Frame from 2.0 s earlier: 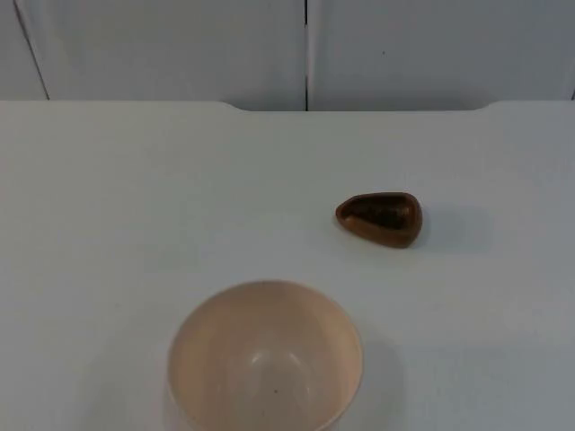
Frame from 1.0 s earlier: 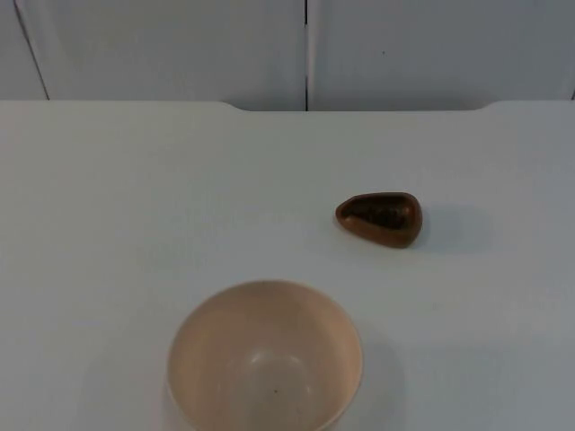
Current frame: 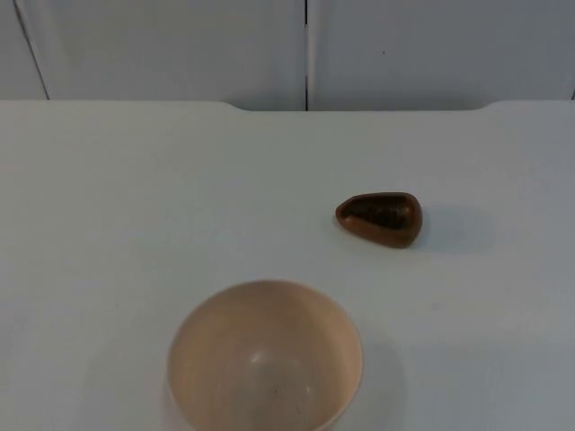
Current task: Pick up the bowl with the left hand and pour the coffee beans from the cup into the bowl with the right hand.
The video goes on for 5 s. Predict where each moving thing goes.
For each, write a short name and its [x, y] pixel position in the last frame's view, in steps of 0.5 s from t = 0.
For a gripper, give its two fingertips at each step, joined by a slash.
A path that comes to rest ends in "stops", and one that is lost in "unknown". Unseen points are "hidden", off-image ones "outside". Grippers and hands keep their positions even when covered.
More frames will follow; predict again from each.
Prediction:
robot's left gripper: outside outside outside outside/[70, 190] [74, 272]/[167, 274] [94, 325]/[182, 328] [112, 333]/[195, 328] [113, 355]/[195, 351] [120, 349]/[192, 346] [120, 347]/[191, 345] [120, 344]/[191, 343]

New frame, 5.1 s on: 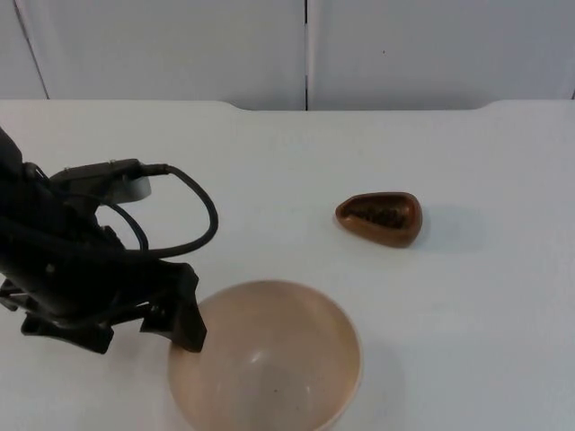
pale pink bowl: [265, 361] [255, 357] [221, 336] [217, 247] [215, 230] [201, 224] [183, 221] [169, 218] stops
robot's left gripper: [119, 347]/[190, 345] [125, 356]/[185, 355] [157, 334]/[158, 334] [153, 255]/[154, 255] [151, 219]/[152, 219] [147, 224]/[148, 224] [125, 226]/[126, 225] [95, 222]/[96, 222] stops

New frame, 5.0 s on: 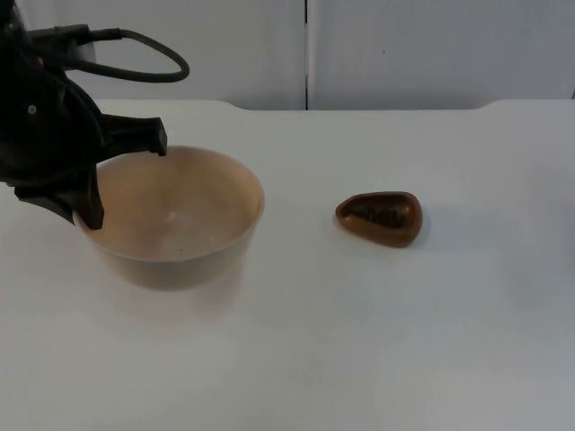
brown wooden cup: [381, 219] [381, 219] [381, 219] [381, 219] [381, 219] [381, 219] [381, 219] [382, 219] [383, 219] [384, 220] [395, 218]
coffee beans: [379, 216] [379, 216] [379, 216] [379, 216] [379, 216] [379, 216] [379, 216] [380, 216] [382, 217] [383, 217] [393, 215]
robot's right gripper: outside outside [489, 114]/outside [445, 134]/[535, 137] [422, 172]/[507, 182] [410, 193]/[484, 204] [401, 208]/[464, 220] [406, 227]/[457, 237] [413, 228]/[445, 235] [410, 225]/[442, 231] [414, 216]/[422, 217]

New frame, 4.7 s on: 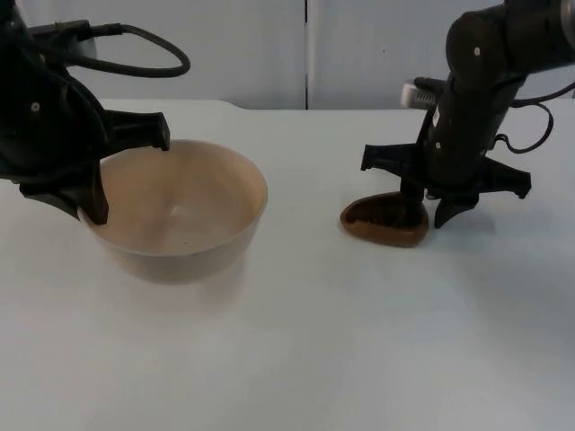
pale pink bowl: [172, 211] [172, 211] [172, 211] [172, 211] [189, 216] [216, 225] [243, 234] stops
brown wooden cup: [386, 219] [400, 217] [427, 183] [472, 120] [471, 96] [435, 103] [399, 110] [349, 92] [329, 54] [330, 29] [308, 10]
coffee beans: [385, 216] [398, 214] [423, 183] [467, 122] [465, 99] [428, 107] [391, 115] [339, 100] [320, 65] [321, 40] [298, 22]
robot's left gripper: [100, 216]/[101, 216] [100, 216]/[102, 216] [100, 216]/[102, 216] [100, 216]/[102, 216] [100, 216]/[102, 216] [115, 219]/[116, 219] [169, 234]/[170, 234] stops
robot's right gripper: [410, 219]/[432, 223] [414, 216]/[422, 217] [455, 185]/[463, 184] [498, 110]/[507, 107] [539, 72]/[548, 69] [498, 79]/[507, 76] [427, 94]/[436, 90] [374, 76]/[382, 69] [342, 1]/outside outside outside

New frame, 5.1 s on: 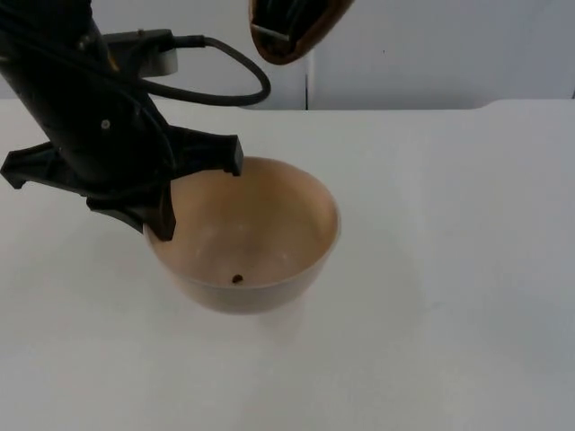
brown wooden cup: [303, 6] [293, 0] hidden hidden hidden hidden hidden hidden [294, 0] [313, 26] [348, 67]
coffee beans: [293, 18] [281, 29] [266, 169] [240, 270] [238, 271] [236, 272] [237, 272] [237, 272] [237, 272] [237, 272] [236, 267]
robot's right gripper: outside outside outside outside outside outside outside outside outside outside [366, 43]/[374, 36]

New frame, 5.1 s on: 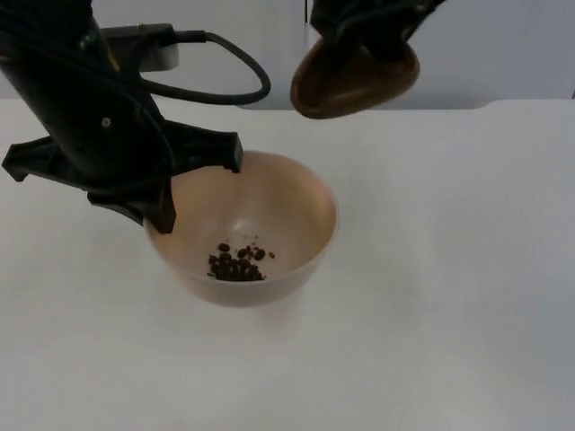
pale pink bowl: [241, 228] [237, 229] [236, 246] [236, 273] [238, 282] [238, 277] [236, 277] [235, 285] stops
brown wooden cup: [355, 75] [427, 51] [467, 96] [484, 186] [486, 248] [483, 268] [484, 268] [489, 271] stops
coffee beans: [236, 266] [232, 268] [230, 284] [229, 309] [230, 317] [231, 312] [230, 311] [236, 318] stops
robot's left gripper: [167, 226]/[168, 226] [165, 222]/[166, 222] [166, 263]/[167, 263] [169, 273]/[170, 273] [170, 271]/[171, 271] [172, 264]/[173, 264] [171, 261]/[172, 261] [158, 258]/[187, 261] [148, 258]/[190, 264] [136, 162]/[182, 166] [78, 4]/[134, 1]
robot's right gripper: [376, 49]/[384, 44] [454, 43]/[463, 40] [502, 70]/[511, 68] [523, 194]/[531, 192] [516, 239]/[523, 238] [511, 261]/[518, 260] [511, 262]/[518, 260] [516, 263]/[523, 261] [509, 265]/[532, 261] [510, 208]/[561, 200] [551, 38]/outside

